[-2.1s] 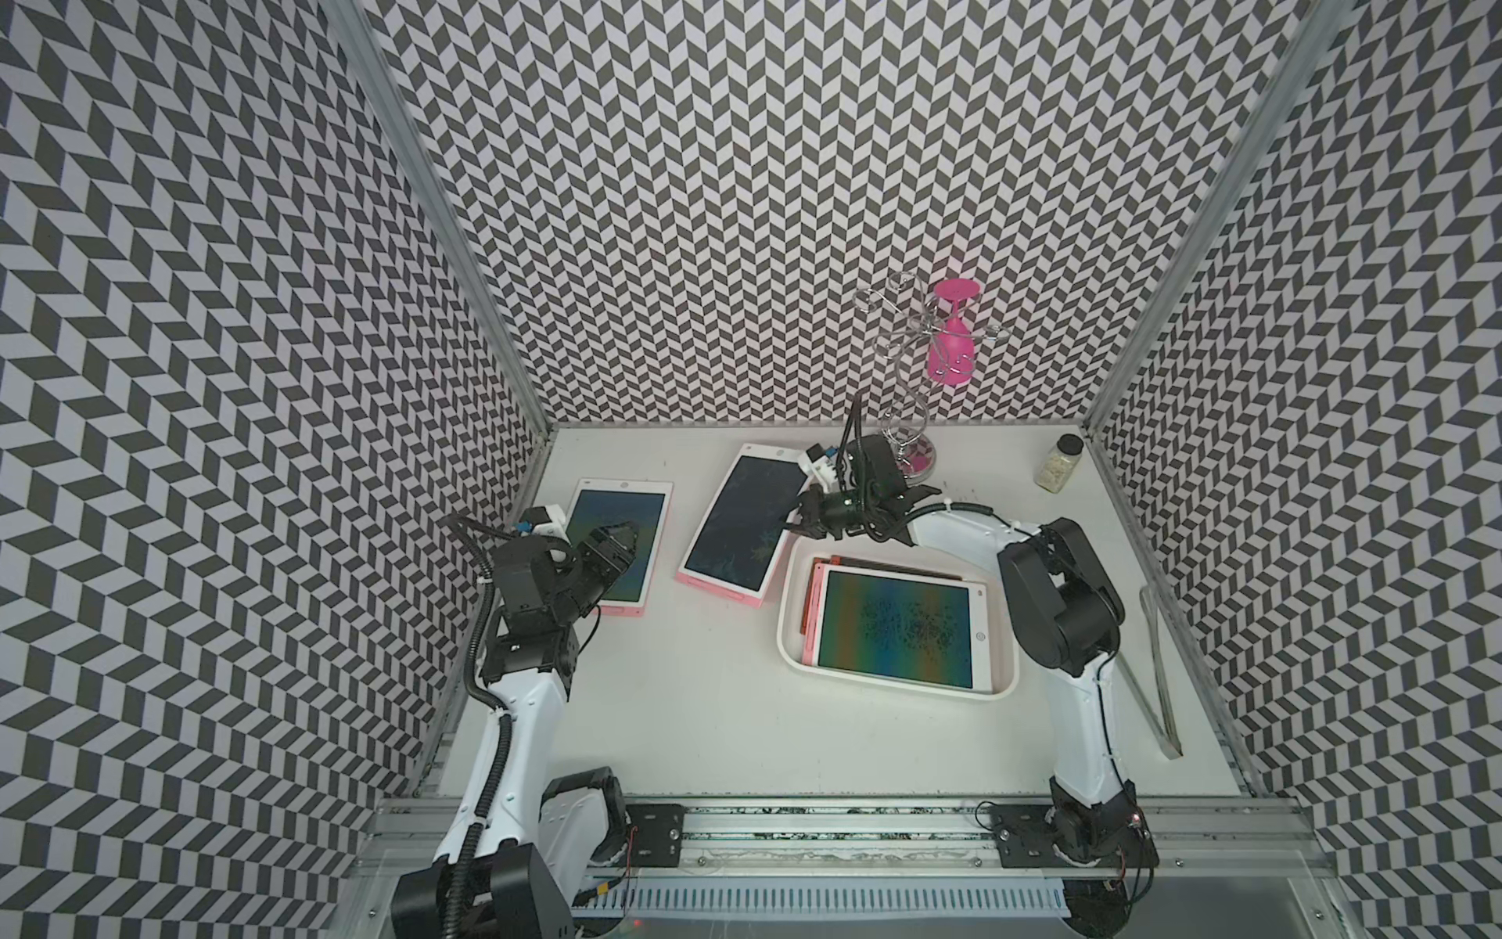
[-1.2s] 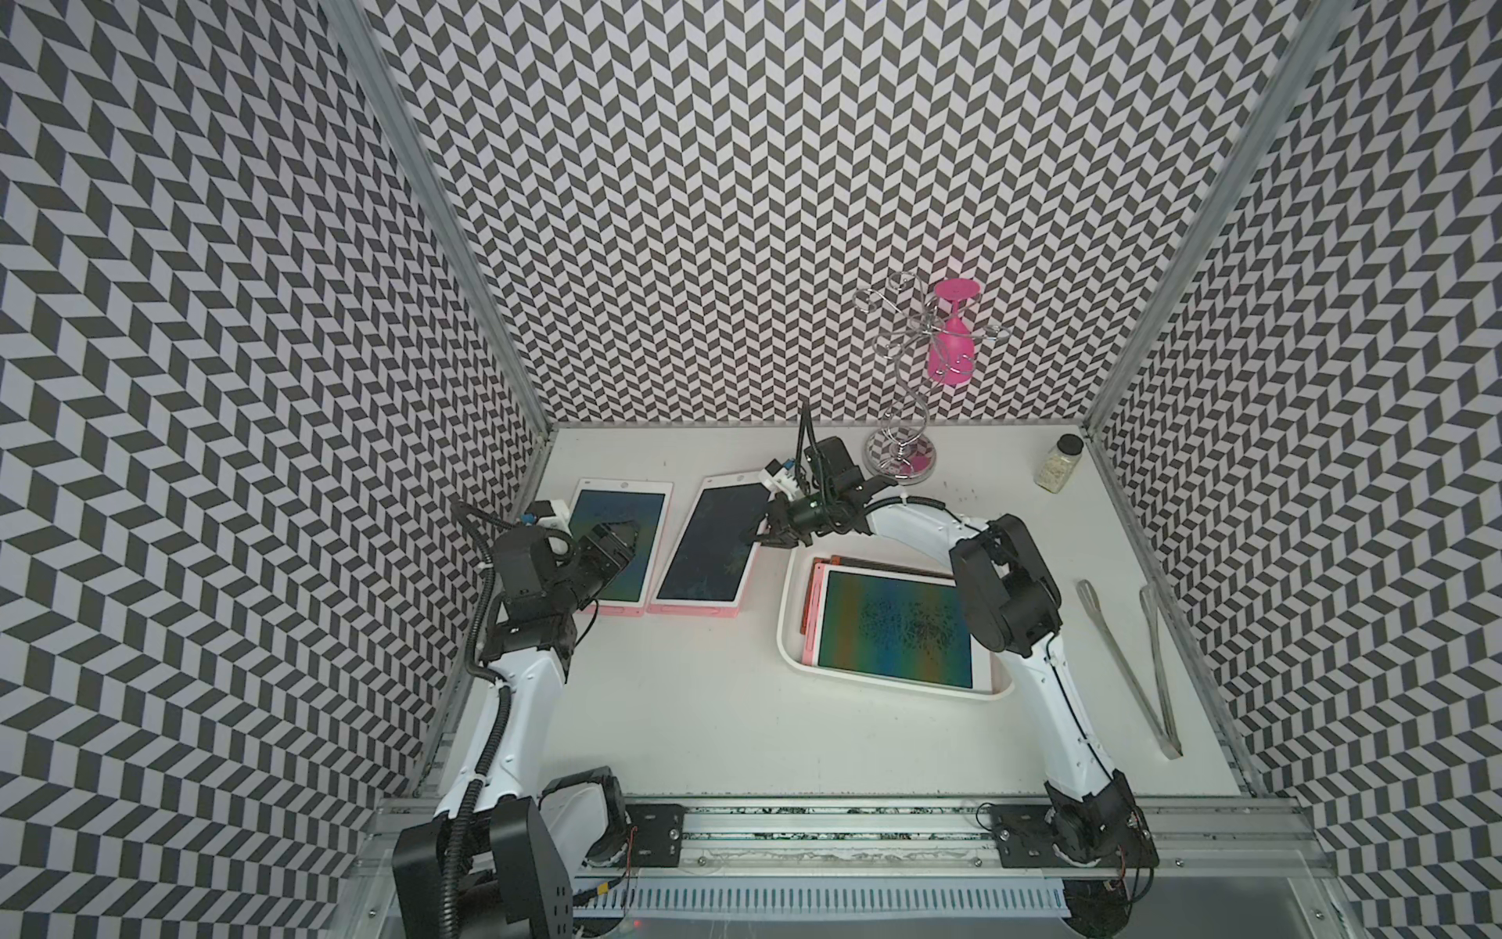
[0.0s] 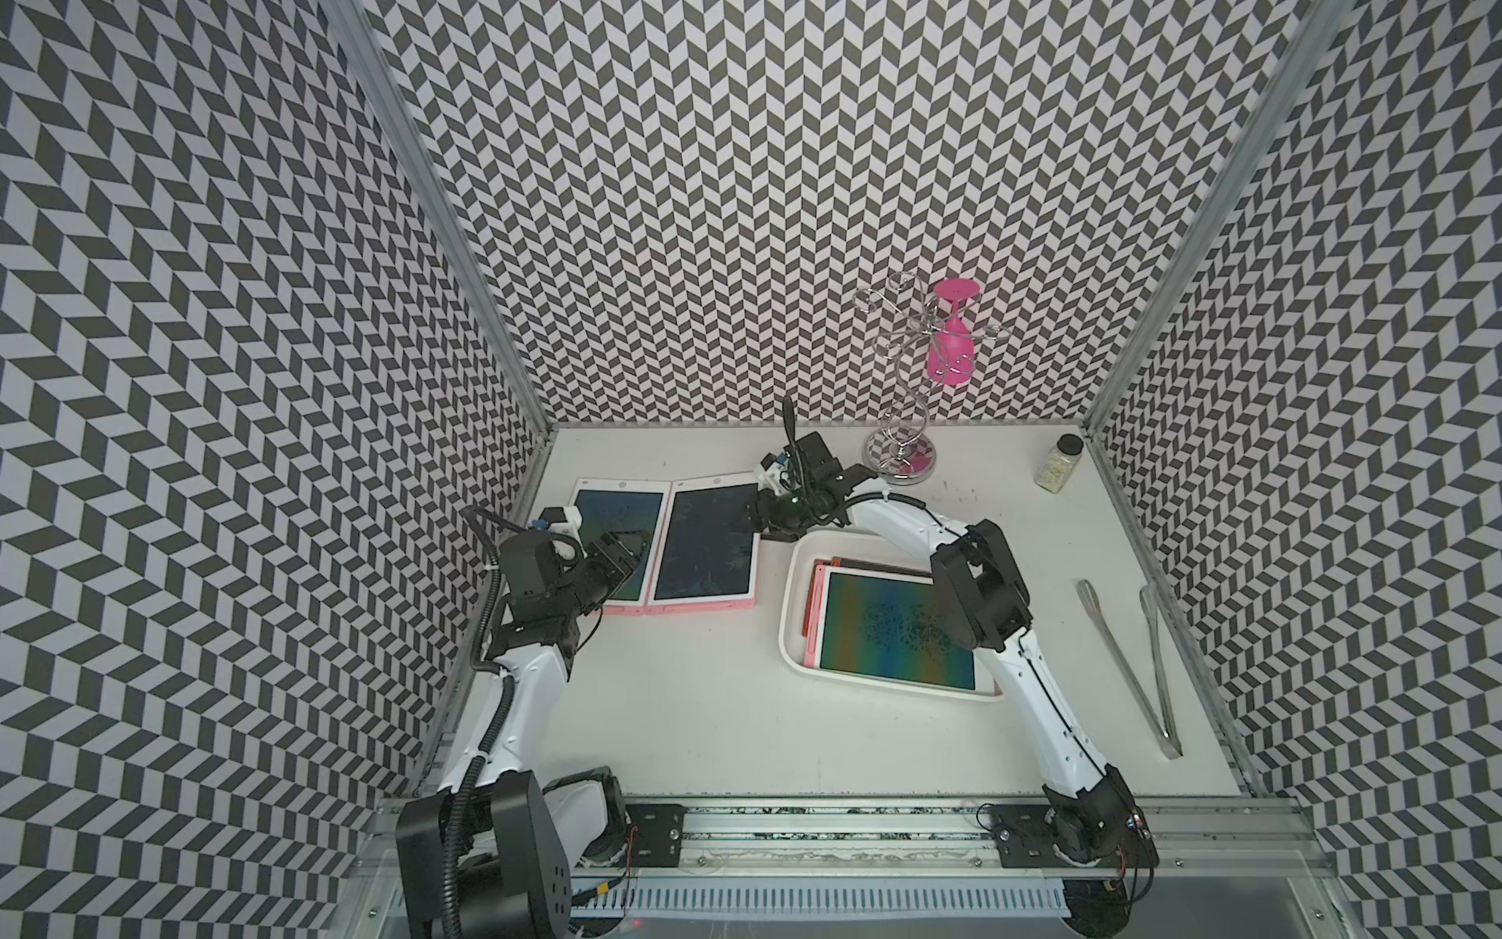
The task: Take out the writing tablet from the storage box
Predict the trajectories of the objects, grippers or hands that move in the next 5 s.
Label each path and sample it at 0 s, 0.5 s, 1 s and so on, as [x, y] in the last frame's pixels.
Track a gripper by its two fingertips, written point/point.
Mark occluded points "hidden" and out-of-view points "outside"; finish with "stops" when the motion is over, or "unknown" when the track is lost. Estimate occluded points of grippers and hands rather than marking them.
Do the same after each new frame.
white tablet with rainbow screen: [901, 629] [901, 629] [904, 629] [904, 629] [904, 630] [909, 632] [941, 641] [945, 641] [940, 640] [936, 636] [927, 634]
white storage box: [901, 617] [901, 617] [904, 617] [904, 617] [904, 618] [909, 620] [943, 627] stops
red writing tablet: [897, 610] [897, 610] [899, 610] [899, 610] [899, 611] [904, 613] [938, 620] stops
second red writing tablet: [885, 617] [885, 617] [887, 617] [887, 617] [888, 618] [892, 620] [919, 624] stops
robot's left gripper: [632, 551]/[646, 534] [633, 551]/[647, 534] [635, 552]/[650, 535] [717, 564]/[737, 552] [772, 573]/[794, 565] [800, 589]/[822, 584] [825, 603]/[847, 600] [824, 602]/[844, 599] [829, 600]/[838, 599] stops
robot's right gripper: [732, 525]/[754, 532] [734, 526]/[759, 536] [748, 520]/[778, 526] [798, 483]/[831, 486] [923, 593]/[957, 603] [961, 608]/[997, 622] [985, 610]/[1024, 626] [990, 603]/[1031, 619] [981, 595]/[1022, 608] [976, 584]/[1016, 596] [968, 583]/[1006, 594]

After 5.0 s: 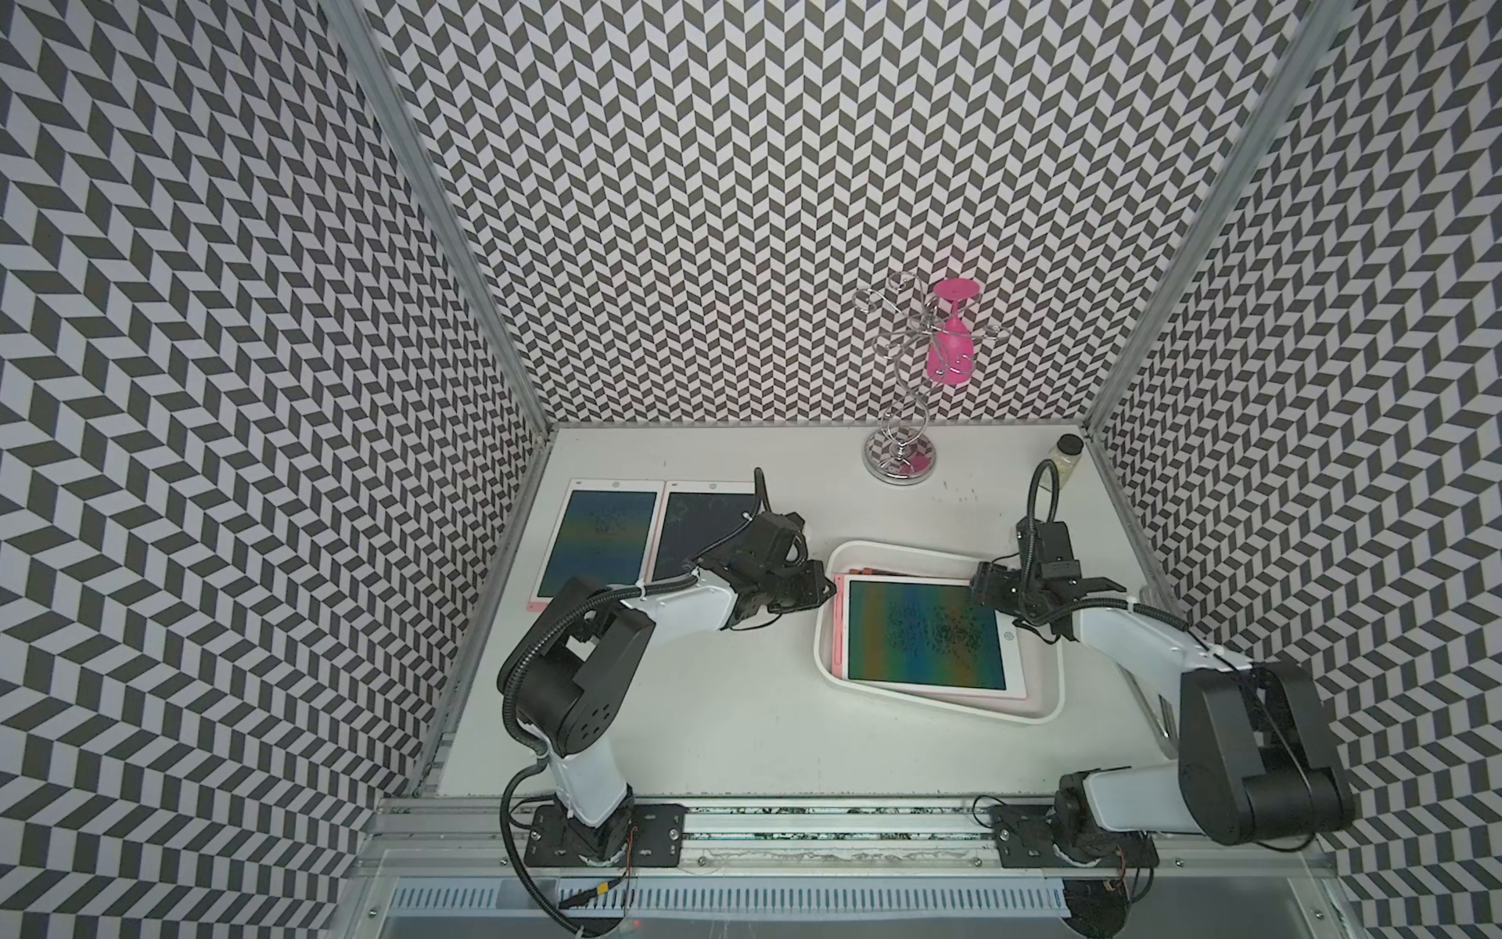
white tablet with rainbow screen: [927, 634] [920, 624] [920, 615] [923, 607] [926, 571] [922, 545] stops
robot's left gripper: [832, 592]/[834, 591] [829, 588]/[831, 588] [829, 589]/[831, 589] [823, 579]/[837, 576] [800, 530]/[814, 526] [803, 533]/[818, 529] [811, 534]/[824, 529] [823, 536]/[835, 532] [829, 530]/[832, 528] stops
robot's right gripper: [968, 583]/[1006, 594] [973, 572]/[1004, 582] [959, 578]/[976, 588] [971, 573]/[972, 574] [975, 533]/[976, 535] [973, 506]/[974, 507] [970, 498]/[970, 499] [967, 498]/[967, 499] [968, 496]/[968, 499] [969, 487]/[969, 503] [967, 504]/[973, 521]

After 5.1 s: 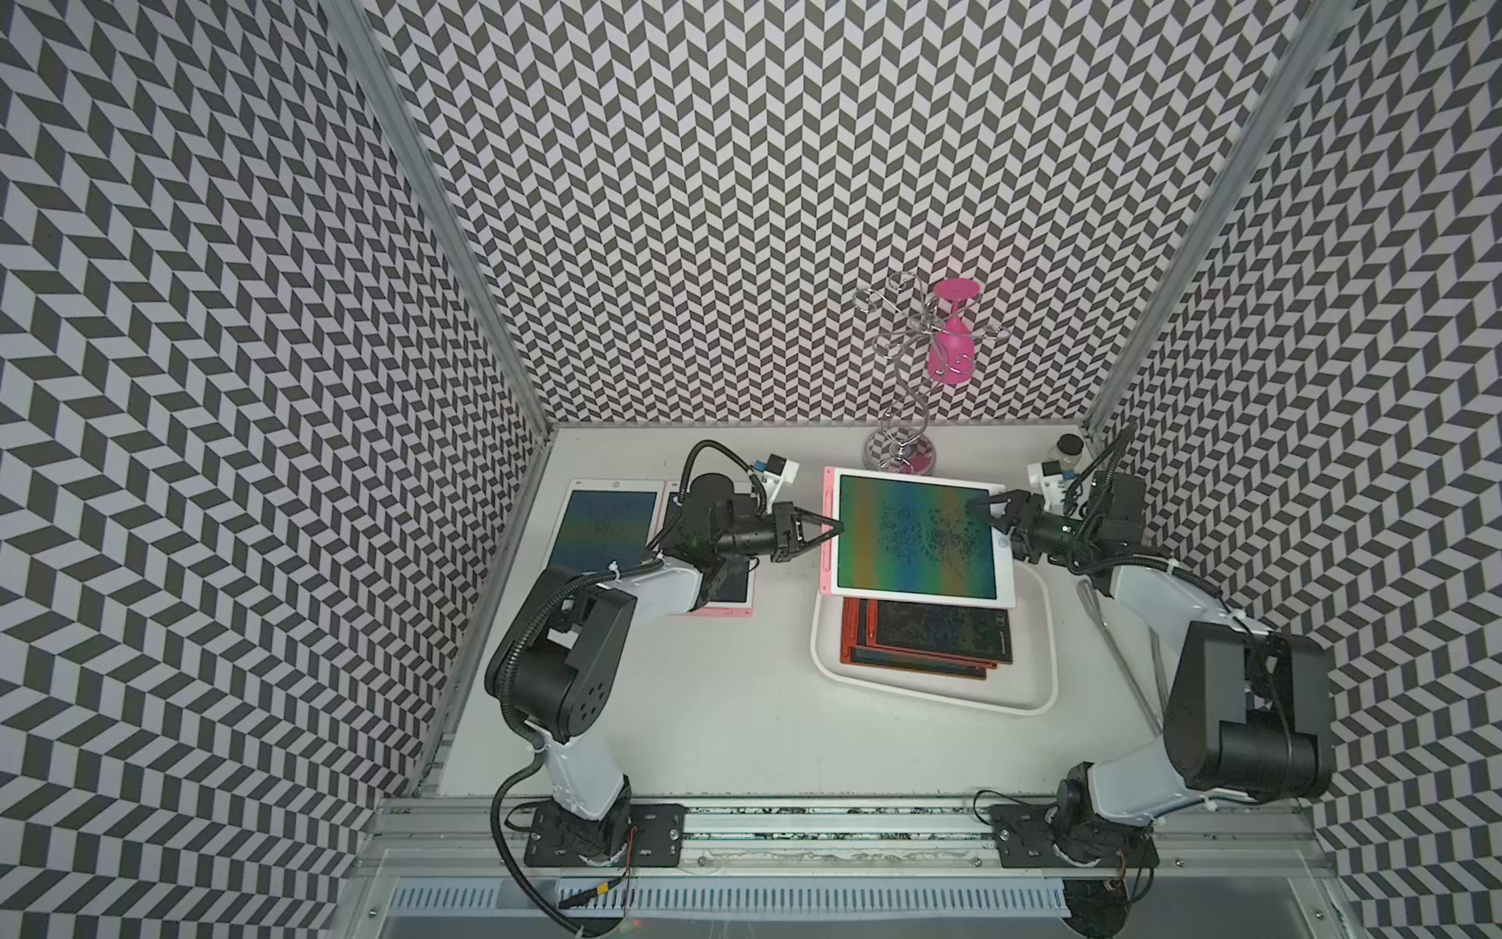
white tablet with rainbow screen: [918, 538] [907, 527] [896, 511] stops
robot's right gripper: [970, 504]/[977, 521] [1020, 493]/[1029, 511] [1010, 558]/[1018, 577] [1003, 569]/[1004, 589] [995, 559]/[993, 579] [968, 553]/[966, 572] [947, 529]/[947, 547] [938, 529]/[938, 544] [933, 515]/[933, 525] [931, 503]/[931, 508] [923, 500]/[924, 504]

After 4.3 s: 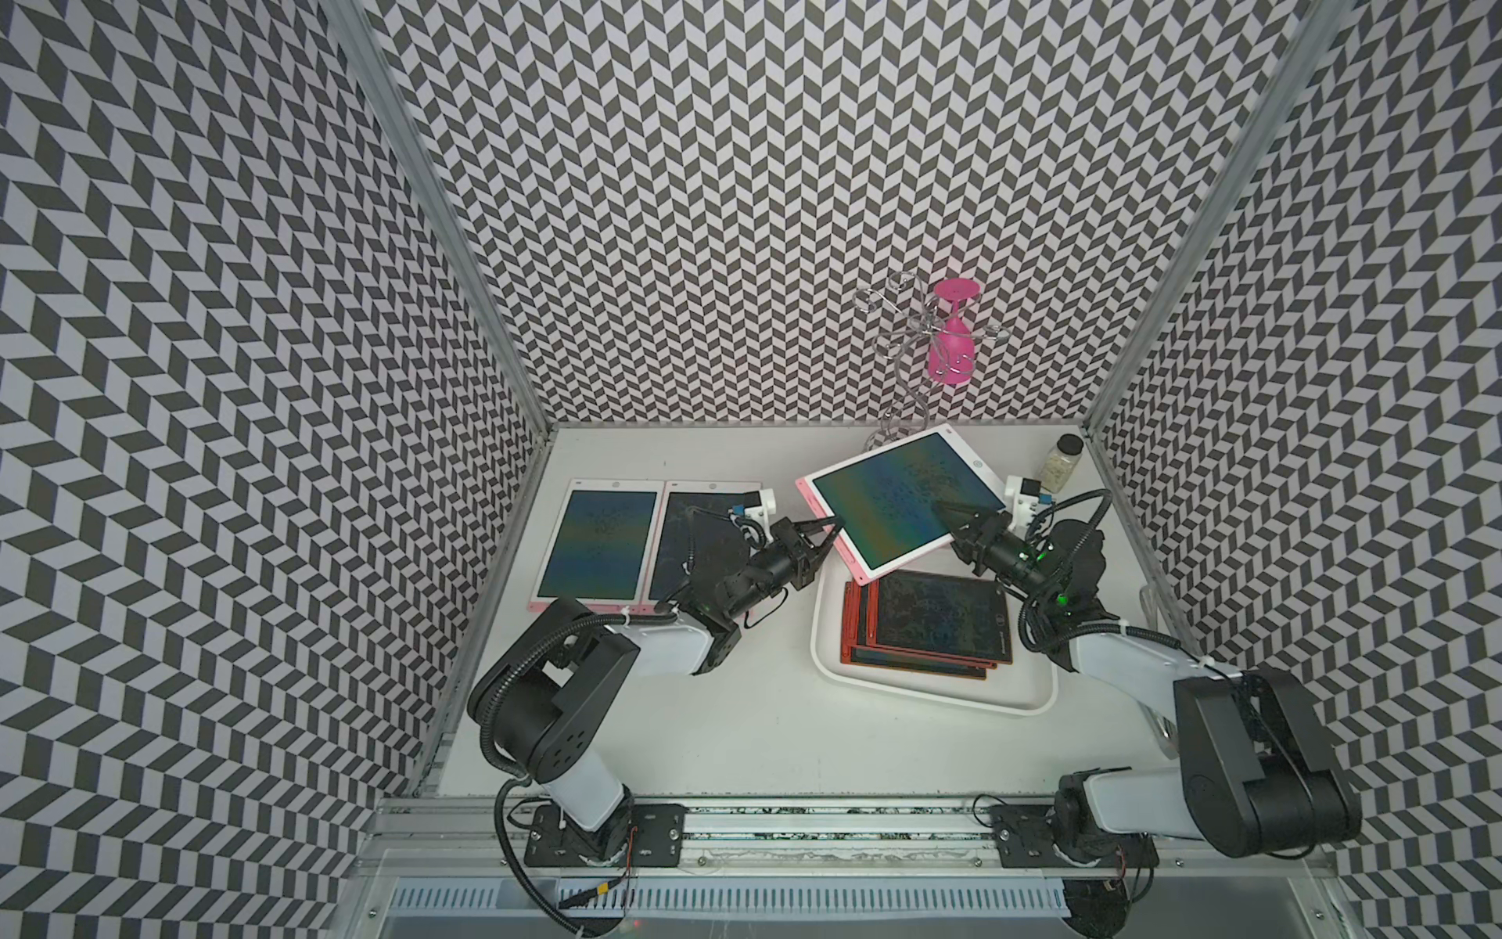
white tablet with rainbow screen: [906, 502] [895, 506] [885, 509] [882, 509] [882, 516] [882, 500] [888, 496] [896, 499] [904, 502] [877, 512] [840, 524]
white storage box: [934, 627] [934, 627] [934, 627] [934, 627] [934, 627] [935, 627] [948, 628] [976, 631] [1004, 633] stops
red writing tablet: [936, 617] [936, 617] [936, 617] [936, 617] [936, 617] [937, 617] [949, 619] [973, 622] [997, 626] stops
second red writing tablet: [918, 622] [918, 622] [918, 622] [918, 622] [918, 622] [919, 622] [930, 624] [955, 630] [981, 635] stops
robot's left gripper: [844, 523]/[844, 522] [836, 539]/[838, 530] [824, 550]/[828, 541] [790, 543]/[794, 533] [779, 572]/[788, 562] [802, 592]/[811, 585] [839, 609]/[846, 604] [867, 617]/[875, 613] [884, 626]/[894, 623] [835, 604]/[849, 602] [748, 581]/[762, 575]
robot's right gripper: [932, 506]/[932, 512] [926, 504]/[927, 509] [917, 500]/[917, 504] [915, 497]/[915, 500] [912, 498]/[912, 501] [911, 480]/[912, 483] [925, 474]/[926, 477] [931, 484]/[932, 488] [935, 484]/[936, 488] [912, 481]/[914, 485] [862, 500]/[865, 503]

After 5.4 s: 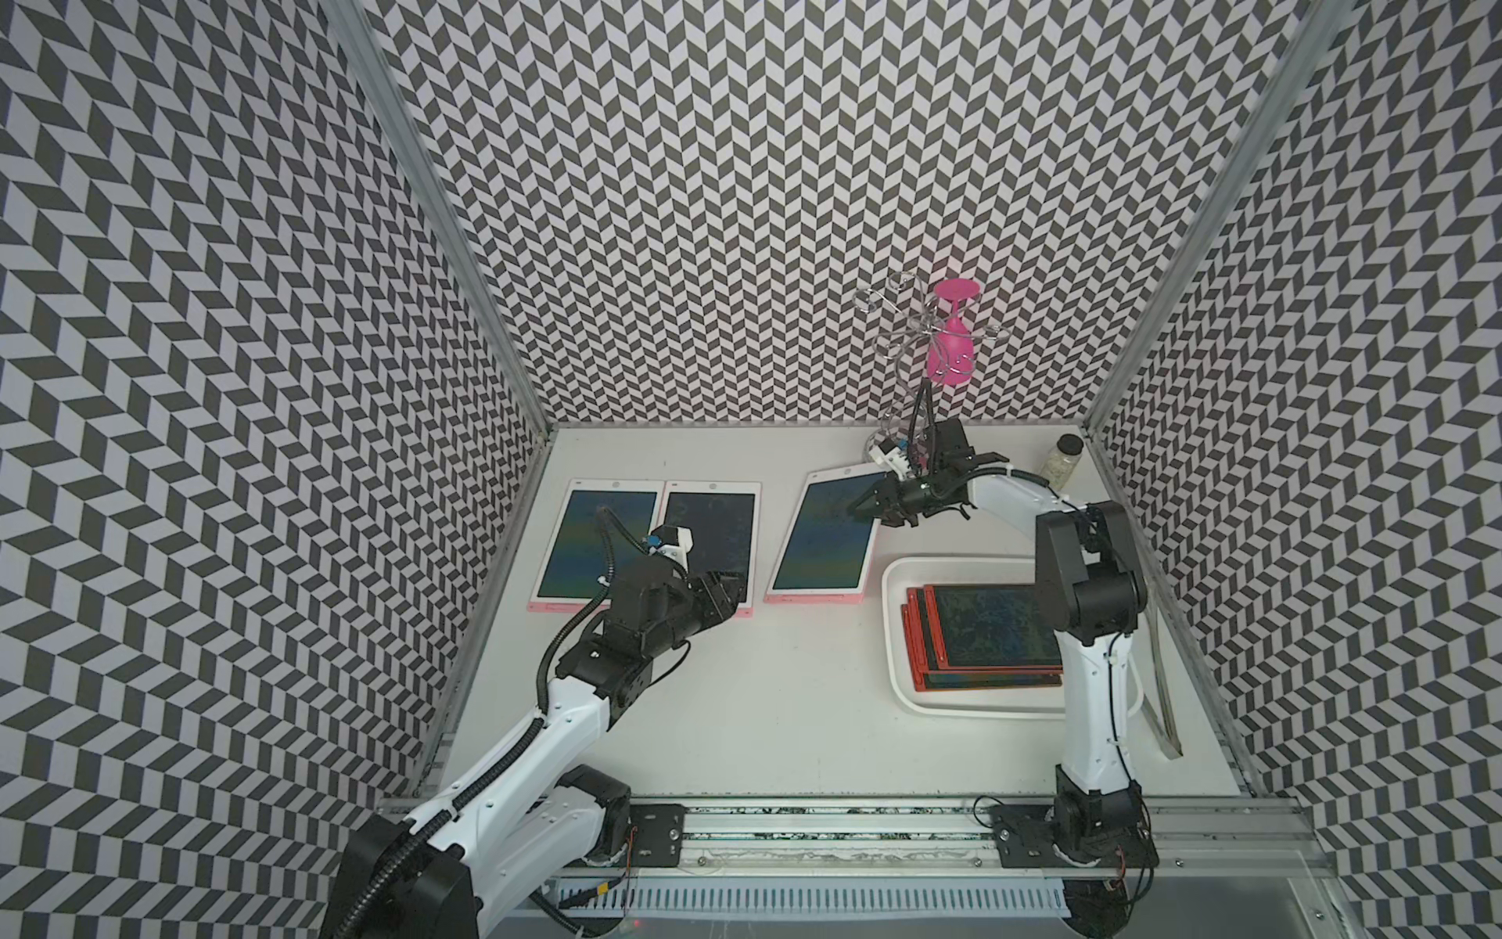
robot's left gripper: [730, 584]/[744, 577] [730, 584]/[744, 577] [735, 586]/[748, 579] [737, 586]/[750, 579] [739, 586]/[752, 579] [739, 587]/[752, 580] [740, 588]/[753, 581] [740, 588]/[753, 582] [740, 590]/[753, 584] [741, 590]/[754, 584] [763, 597]/[777, 592]
robot's right gripper: [849, 509]/[853, 513] [840, 510]/[849, 517] [837, 510]/[850, 517] [828, 518]/[841, 524] [822, 520]/[835, 525] [816, 520]/[834, 527] [817, 513]/[839, 522] [822, 509]/[847, 520] [828, 509]/[857, 520] [839, 511]/[872, 522] [876, 476]/[914, 484]

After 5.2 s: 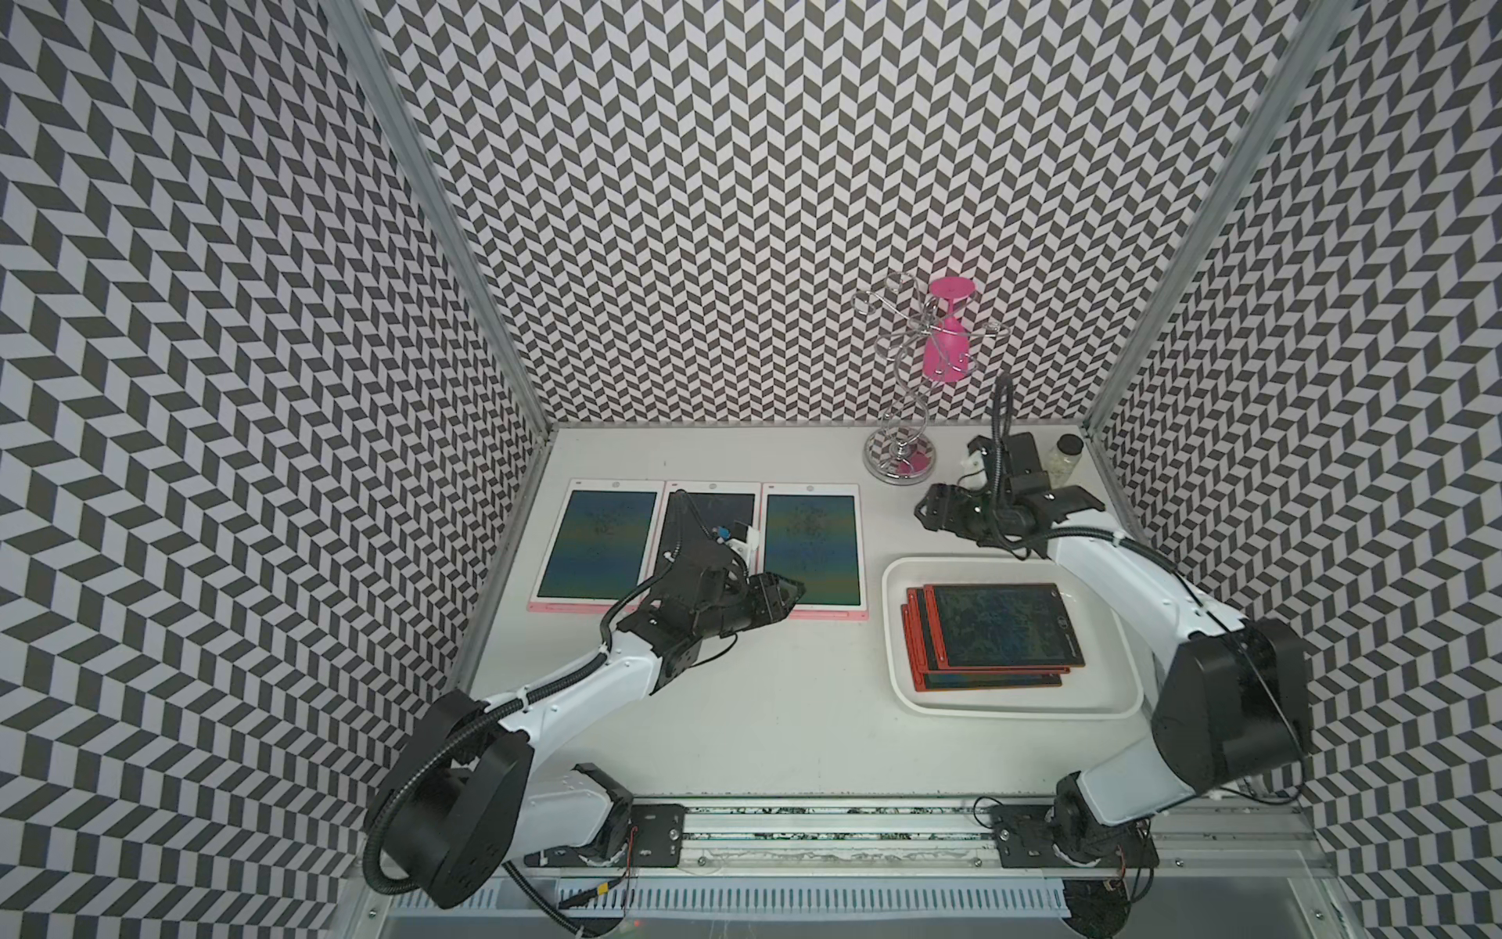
white storage box: [1009, 634] [1009, 634] [1009, 634] [1012, 633] [1021, 632] [1026, 635] [1027, 642] [1028, 650] [1031, 652] [1034, 662] [1028, 669]
red writing tablet: [1002, 627] [1002, 627] [1002, 627] [1001, 626] [997, 623] [995, 626] [994, 634] [993, 643] [996, 653] [1001, 663] [997, 667]
second red writing tablet: [986, 636] [986, 636] [986, 636] [987, 635] [991, 633] [993, 634] [994, 640] [995, 646] [999, 647] [1004, 654] [1002, 662]
robot's left gripper: [789, 593]/[804, 589] [858, 588]/[874, 586] [873, 587]/[889, 586] [888, 606]/[903, 607] [903, 607]/[912, 607] [909, 605]/[912, 605] stops
robot's right gripper: [919, 509]/[957, 519] [999, 588]/[1038, 610] [1023, 592]/[1063, 618] [1040, 594]/[1081, 621] [1035, 581]/[1075, 605] [1004, 576]/[1041, 598] [1012, 577]/[1050, 597] [1011, 592]/[1050, 612] [997, 584]/[1034, 600] stops

